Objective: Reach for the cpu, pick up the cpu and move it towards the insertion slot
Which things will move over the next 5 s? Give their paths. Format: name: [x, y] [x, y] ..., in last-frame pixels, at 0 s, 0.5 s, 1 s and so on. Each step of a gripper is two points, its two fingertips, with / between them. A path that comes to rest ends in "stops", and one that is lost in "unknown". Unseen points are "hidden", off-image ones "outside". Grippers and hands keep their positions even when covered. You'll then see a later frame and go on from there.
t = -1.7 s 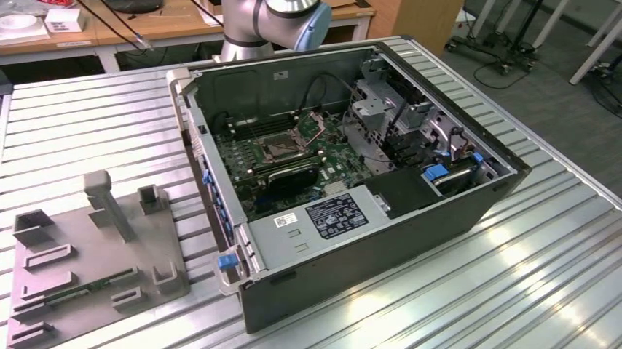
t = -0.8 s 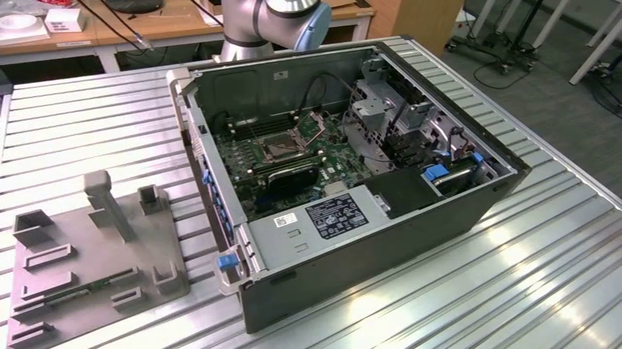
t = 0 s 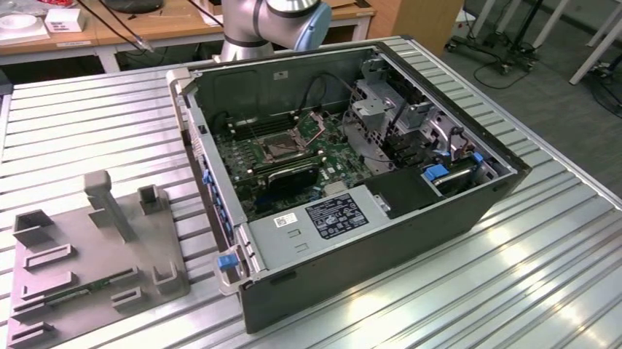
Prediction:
gripper: outside outside outside outside outside outside outside [4, 133]/outside [8, 132]/outside [13, 131]/outside [17, 131]/outside

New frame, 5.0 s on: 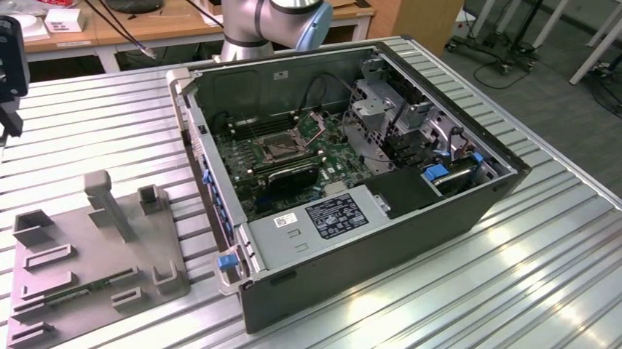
square silver CPU: [0, 130] [0, 129] [0, 129] [0, 128] [0, 128] [0, 127] [4, 126] [10, 125] [17, 124] [22, 123] [28, 122]
gripper: [17, 131]/outside [22, 130]/outside [26, 129]/outside [31, 128]/outside [34, 128]/outside [37, 127]/outside [41, 126]/outside [48, 125]/outside [54, 124]/outside [59, 123]/[5, 132] [65, 122]/[10, 131]

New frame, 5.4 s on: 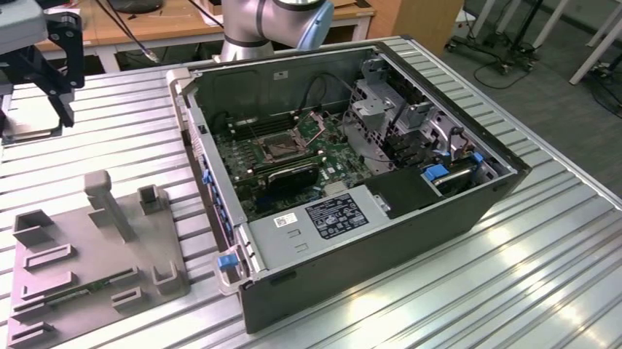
square silver CPU: [31, 122] [38, 121] [44, 120] [49, 119] [55, 119] [60, 118] [65, 117] [70, 116] [74, 115] [78, 115] [82, 114]
gripper: [69, 121]/[15, 130] [75, 120]/[21, 129] [79, 120]/[26, 128] [84, 119]/[32, 127] [89, 118]/[37, 126] [93, 117]/[42, 125] [98, 116]/[47, 124] [103, 115]/[52, 123] [107, 115]/[57, 122] [111, 114]/[61, 122] [115, 113]/[66, 121]

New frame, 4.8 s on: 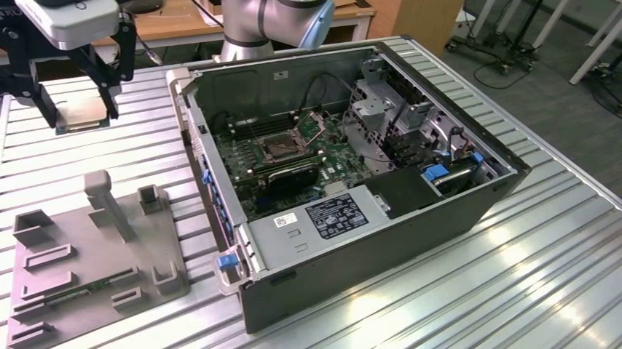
square silver CPU: [81, 114] [85, 114] [90, 113] [95, 111] [100, 111] [104, 110] [108, 109] [113, 109] [118, 108] [121, 107] [123, 107]
gripper: [113, 113]/[64, 121] [117, 113]/[68, 120] [121, 112]/[72, 120] [125, 111]/[77, 119] [129, 111]/[82, 118] [133, 110]/[86, 117] [137, 109]/[90, 116] [141, 109]/[95, 116] [145, 108]/[98, 115] [148, 107]/[102, 114] [150, 107]/[104, 114]

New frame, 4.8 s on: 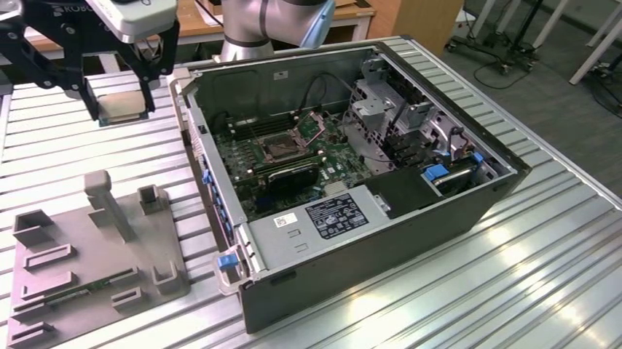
square silver CPU: [122, 107] [123, 107] [125, 106] [129, 106] [134, 105] [138, 104] [141, 104] [144, 103] [147, 102] [150, 102] [153, 101]
gripper: [149, 107]/[103, 114] [150, 107]/[104, 114] [151, 107]/[105, 114] [156, 106]/[111, 113] [160, 105]/[116, 112] [164, 105]/[119, 111] [166, 104]/[122, 111] [169, 104]/[125, 110] [172, 103]/[128, 110] [174, 103]/[131, 109] [177, 102]/[134, 109]

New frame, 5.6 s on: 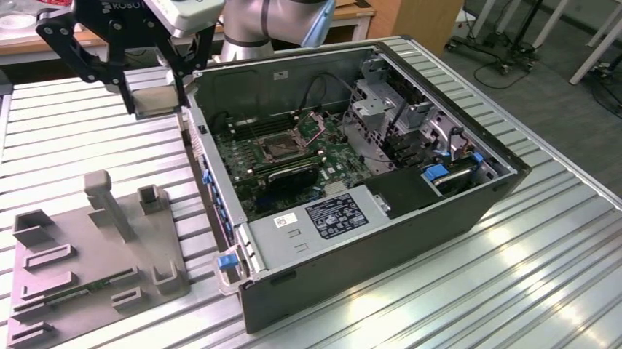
square silver CPU: [156, 101] [160, 100] [163, 100] [166, 99] [169, 99] [172, 98] [178, 96] [182, 96] [185, 95] [189, 95] [192, 94]
gripper: [180, 102]/[138, 108] [183, 101]/[141, 108] [186, 101]/[144, 107] [189, 100]/[147, 106] [192, 100]/[150, 106] [195, 99]/[154, 105] [200, 98]/[159, 104] [204, 97]/[163, 104] [207, 97]/[167, 103] [211, 96]/[171, 102] [214, 96]/[174, 102]

